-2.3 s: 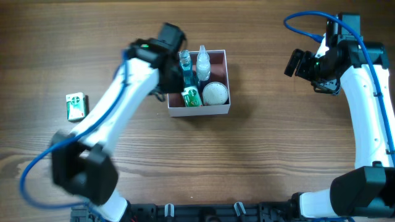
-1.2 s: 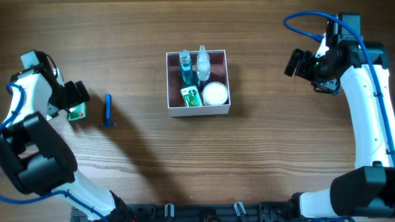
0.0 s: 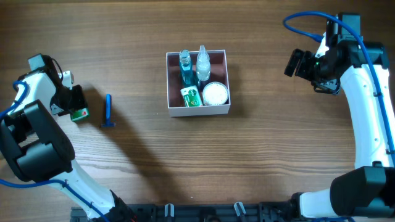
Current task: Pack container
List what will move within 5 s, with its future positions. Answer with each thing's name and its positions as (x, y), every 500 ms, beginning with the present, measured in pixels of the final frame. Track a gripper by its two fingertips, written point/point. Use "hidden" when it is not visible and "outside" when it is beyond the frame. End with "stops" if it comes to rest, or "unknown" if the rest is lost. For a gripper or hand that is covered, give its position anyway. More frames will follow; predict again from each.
green and white soap box: (77, 108) (79, 107) (86, 105) (130, 89) (169, 87) (176, 88) (177, 92) (178, 96) stops
robot's left gripper: (75, 110)/(87, 106) (75, 110)/(87, 106) (84, 106)/(96, 102) (124, 84)/(138, 83) (171, 82)/(184, 81) (172, 86)/(185, 84) (169, 86)/(188, 84) (155, 92)/(174, 90) (83, 99)/(113, 83) (99, 105)/(126, 98) (99, 110)/(125, 103)

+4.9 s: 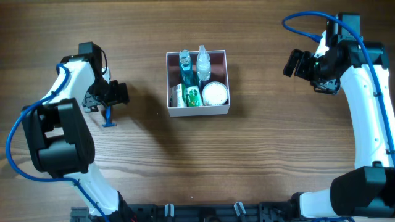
blue disposable razor: (109, 111) (109, 111) (112, 110) (114, 109) (117, 109) (165, 89) (187, 88) (189, 90) stops
robot's left gripper: (100, 110)/(126, 103) (101, 111)/(126, 105) (111, 110)/(117, 109) (113, 110)/(114, 110) (117, 109)/(118, 108) (175, 84)/(176, 84) (182, 86)/(185, 85) (165, 86)/(195, 82) (116, 65)/(146, 55) (95, 69)/(125, 56) (88, 97)/(120, 83)
robot's right gripper: (286, 70)/(316, 82) (286, 70)/(316, 82) (286, 70)/(316, 82) (286, 70)/(316, 82) (286, 70)/(316, 82) (286, 70)/(316, 82) (286, 71)/(316, 83) (286, 70)/(316, 81) (274, 44)/(306, 47) (272, 40)/(305, 41) (285, 65)/(321, 67)

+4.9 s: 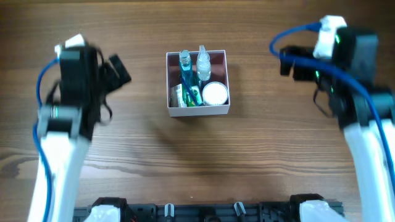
robot's left gripper: (86, 82)/(119, 67) (90, 131)/(122, 119) (90, 131)/(122, 119) (90, 131)/(122, 119) (90, 131)/(122, 119) (90, 131)/(122, 119) (90, 131)/(122, 119) (88, 140)/(120, 128) (91, 131)/(121, 122) (100, 119)/(132, 117) (106, 118)/(137, 118)
robot's right gripper: (283, 53)/(319, 55) (284, 115)/(317, 118) (283, 115)/(316, 118) (286, 107)/(320, 107) (277, 113)/(313, 105) (273, 118)/(308, 110) stops

